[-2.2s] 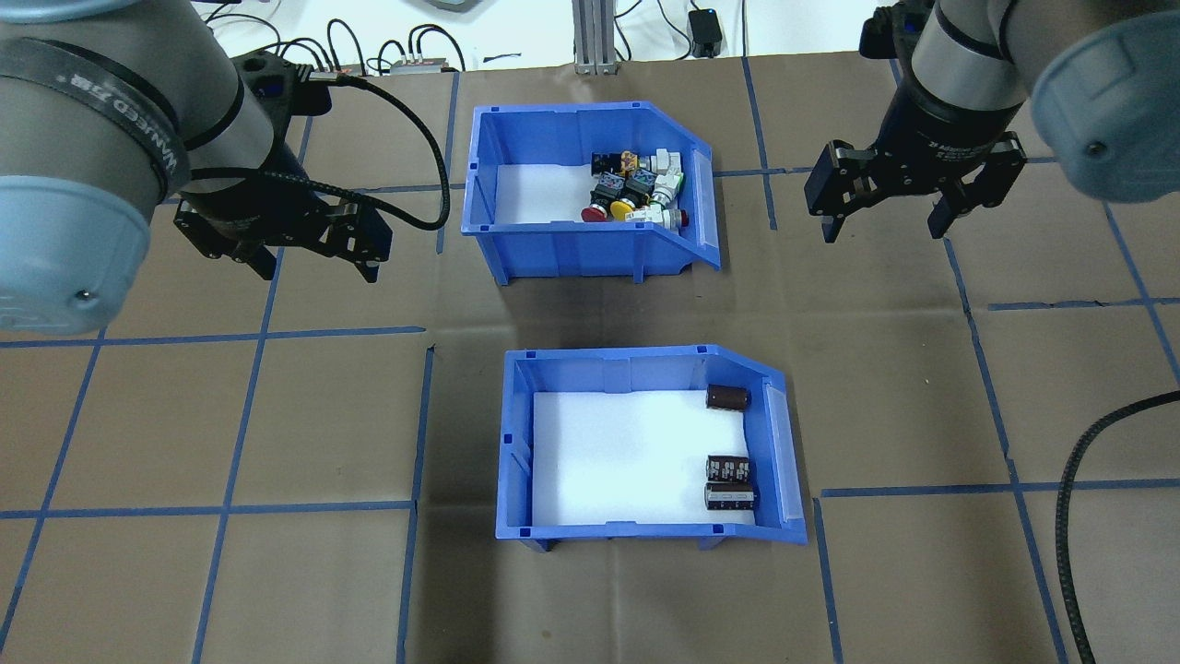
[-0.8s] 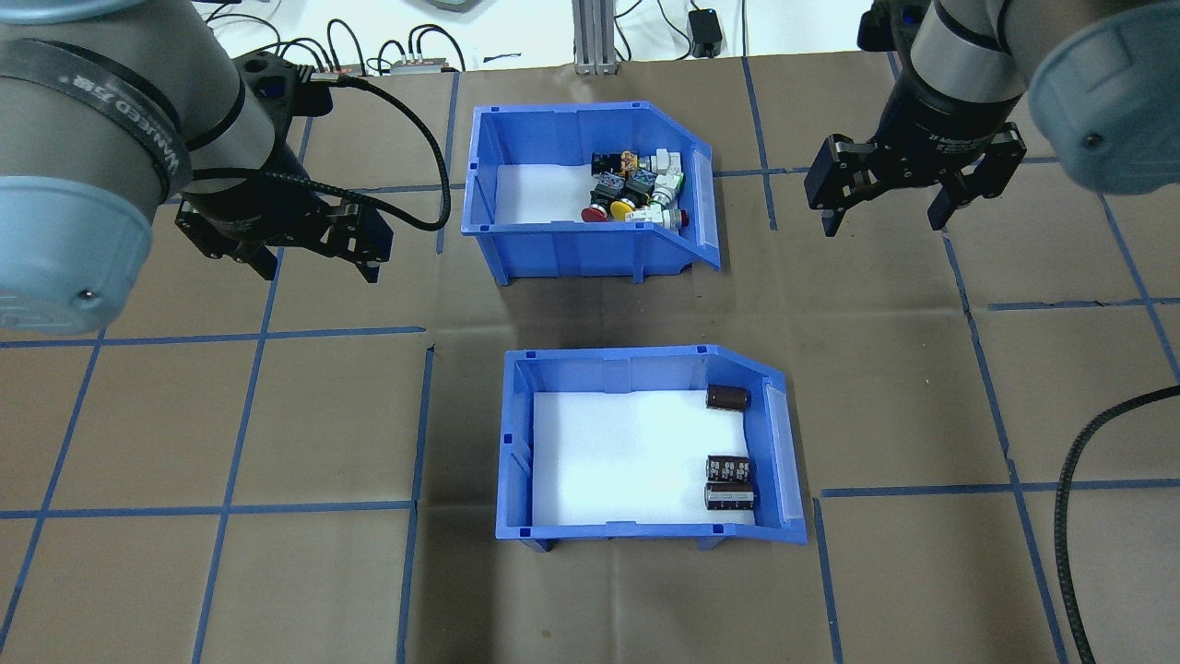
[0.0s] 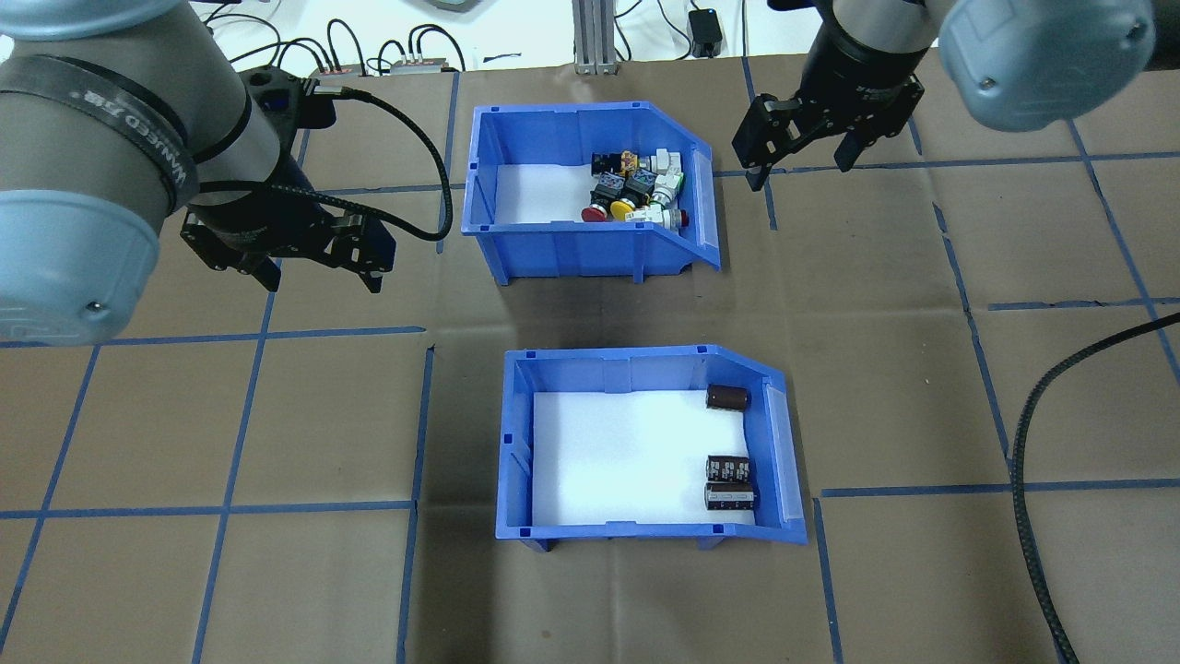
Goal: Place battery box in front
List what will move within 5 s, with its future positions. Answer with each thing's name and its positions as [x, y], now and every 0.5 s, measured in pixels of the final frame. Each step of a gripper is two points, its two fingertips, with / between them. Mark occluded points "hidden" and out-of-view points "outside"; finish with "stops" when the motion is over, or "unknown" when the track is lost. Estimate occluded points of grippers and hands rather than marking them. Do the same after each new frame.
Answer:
blue bin with push buttons: [588, 192] [588, 192] [588, 192] [588, 192] [588, 192] [588, 192] [583, 192] [599, 172] [690, 135] [848, 127] [928, 156]
blue bin with black batteries: [649, 446] [649, 446] [649, 446] [649, 446] [649, 446] [649, 446] [649, 446] [649, 446] [649, 446] [648, 442] [611, 392]
robot's left gripper: [280, 282]/[373, 283] [305, 333]/[397, 330] [354, 439]/[439, 396] [430, 530]/[489, 453] [516, 556]/[534, 465] [572, 584]/[575, 493] [605, 582]/[602, 493] [614, 597]/[614, 512] [619, 566]/[619, 550] [636, 532]/[636, 532] [609, 482]/[609, 482]
robot's right gripper: [754, 184]/[837, 167] [707, 193]/[766, 144] [621, 205]/[646, 140] [532, 232]/[540, 166] [553, 263]/[548, 202] [560, 262]/[557, 225] [569, 235]/[568, 232] [575, 213]/[575, 213] [672, 163]/[672, 163] [840, 162]/[840, 162] [932, 204]/[932, 204]

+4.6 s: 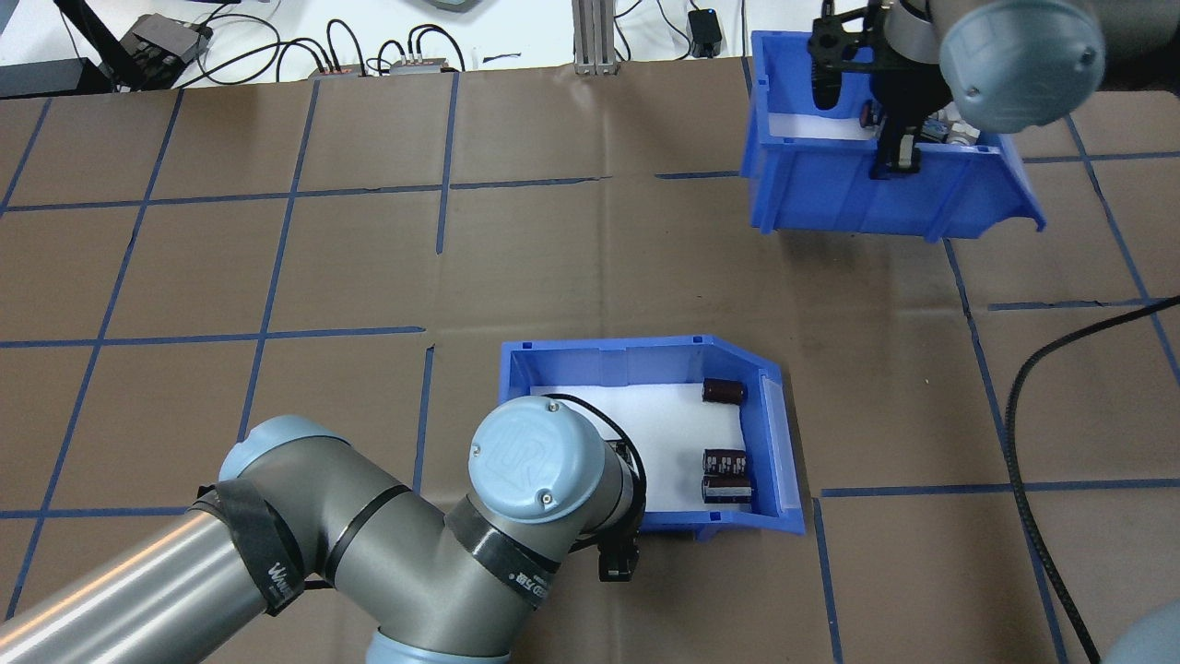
blue bin with push buttons: [889, 137] [943, 164] [981, 195] [988, 205] [988, 205] [979, 241] [967, 279] [950, 312] [909, 334] [864, 357] [809, 383]
blue bin with black batteries: [647, 437] [598, 375] [525, 291] [513, 199] [575, 189] [601, 185] [618, 184] [613, 198] [605, 205] stops
robot's left gripper: [634, 522]/[634, 522] [586, 464]/[586, 464] [496, 373]/[496, 373] [489, 271]/[489, 271] [552, 245]/[552, 245] [595, 232]/[595, 232] [604, 235]/[604, 232] [604, 267]/[598, 207] [582, 269]/[586, 208] [420, 226]/[467, 171] [278, 173]/[367, 140]
robot's right gripper: [876, 174]/[876, 174] [954, 218]/[954, 218] [1018, 260]/[1018, 260] [1021, 267]/[1021, 267] [1021, 268]/[1021, 268] [1013, 291]/[1013, 291] [998, 349]/[998, 349] [985, 380]/[985, 380] [946, 402]/[946, 402] [891, 429]/[891, 429] [821, 460]/[821, 460]

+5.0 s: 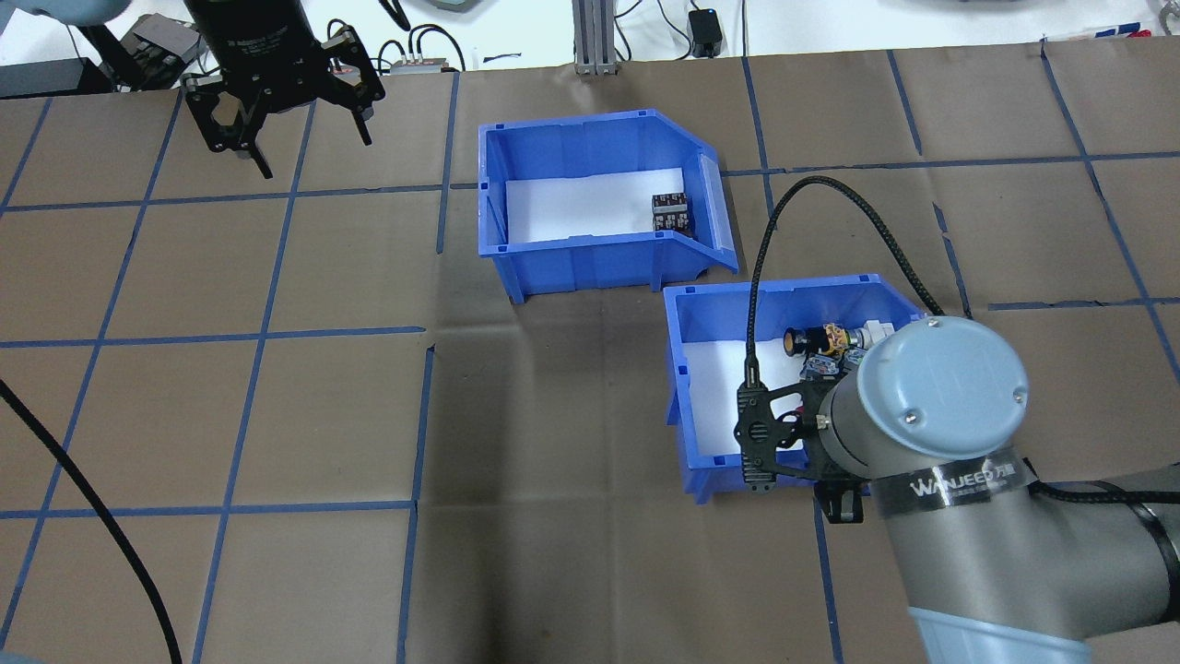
blue bin with push buttons: [804, 386] [767, 408] [728, 411] [693, 411] [688, 408] [684, 407] [682, 412] stops
robot's left gripper: [272, 170]/[363, 140] [241, 177]/[339, 175] [247, 224]/[344, 226] stops
robot's right gripper: [815, 463]/[815, 463] [764, 493]/[764, 493] [717, 503]/[717, 503] [684, 498]/[684, 498] [667, 493]/[667, 493] [669, 499]/[669, 484] [665, 536]/[668, 450] [662, 519]/[666, 432] [715, 457]/[734, 367] [820, 373]/[877, 301] [840, 289]/[934, 262]

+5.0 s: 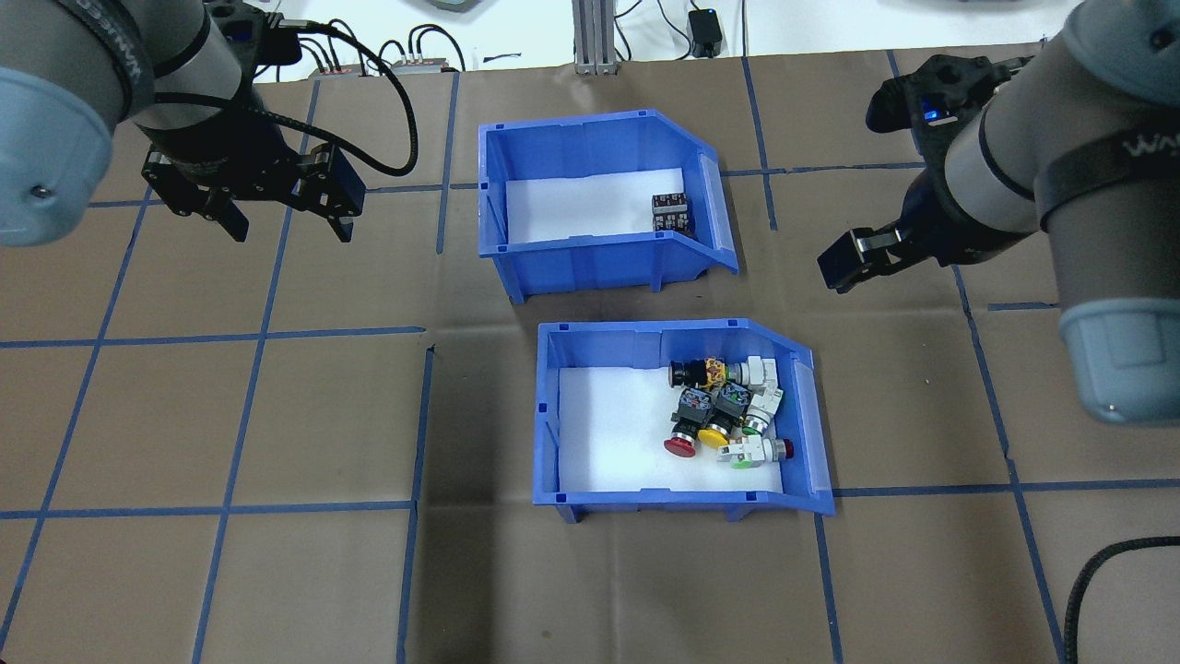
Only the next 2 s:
robot's right gripper: [840, 282]/[935, 258] [836, 229]/[938, 231] [824, 230]/[924, 243] [827, 202]/[927, 215] [832, 200]/[932, 212]

